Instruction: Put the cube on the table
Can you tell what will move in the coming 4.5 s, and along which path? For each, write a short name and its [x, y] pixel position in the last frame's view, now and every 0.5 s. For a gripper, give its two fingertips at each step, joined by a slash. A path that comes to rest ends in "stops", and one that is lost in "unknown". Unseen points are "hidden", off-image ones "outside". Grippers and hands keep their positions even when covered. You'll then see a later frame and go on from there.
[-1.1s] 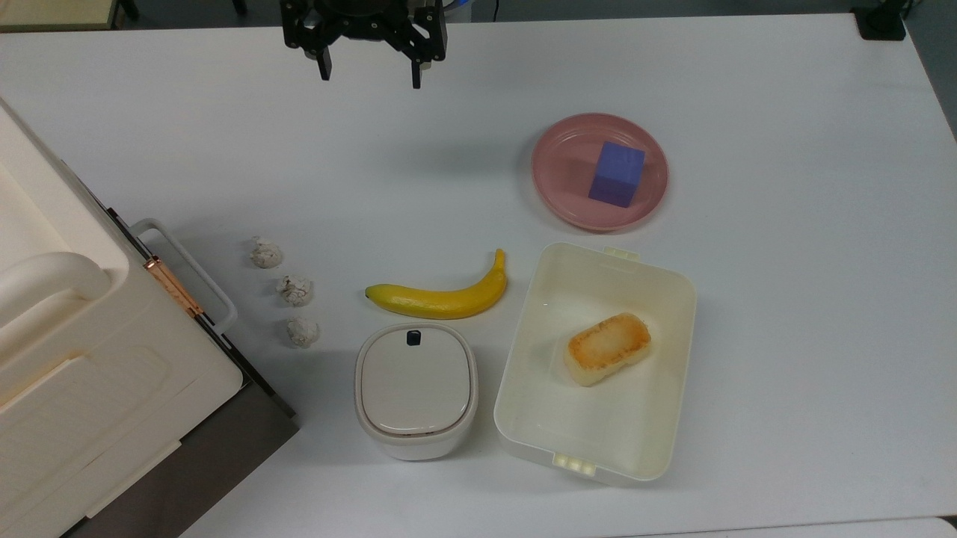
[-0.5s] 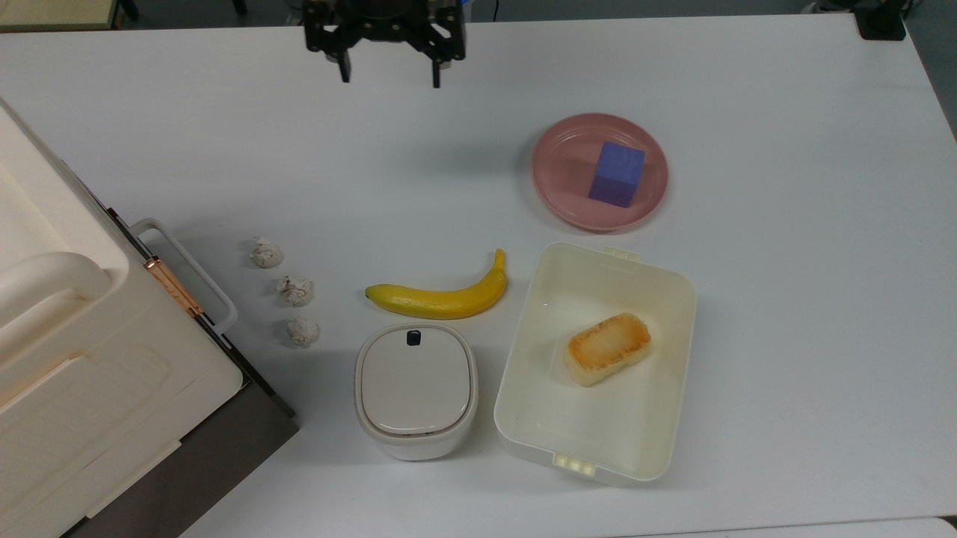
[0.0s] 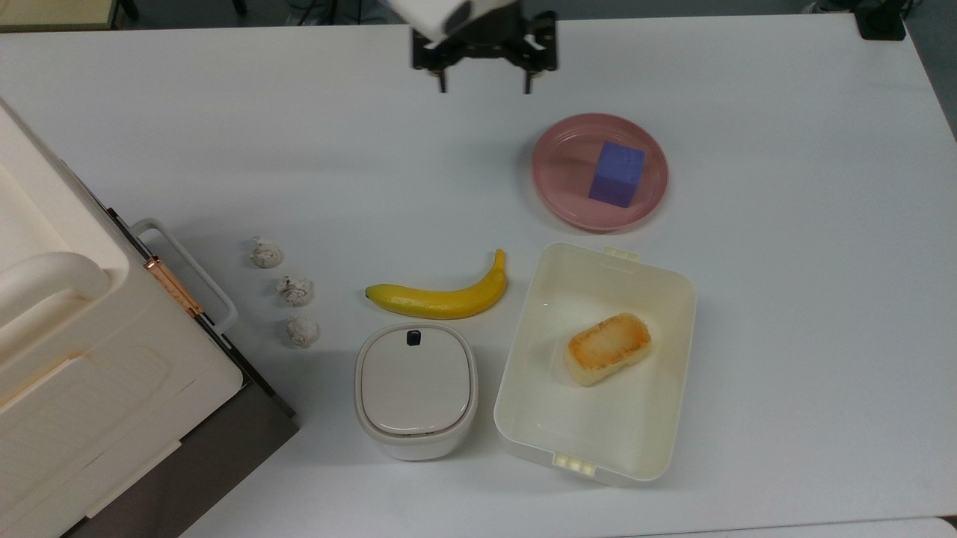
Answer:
purple cube: [618, 175] [618, 175] [618, 175] [623, 176] [625, 176] [625, 175] [626, 175] [580, 180] [455, 186] [390, 191]
pink plate: [600, 172] [600, 172] [600, 172] [600, 172] [598, 172] [588, 170] [585, 173] [573, 181] stops
gripper: [447, 85]/[524, 89] [549, 106]/[619, 113] [573, 150]/[634, 161] [588, 162]/[647, 174] [590, 162]/[649, 173] [595, 168]/[653, 178] [596, 173]/[652, 183] [585, 181]/[624, 187] [394, 187]/[434, 191] [351, 188]/[414, 192]

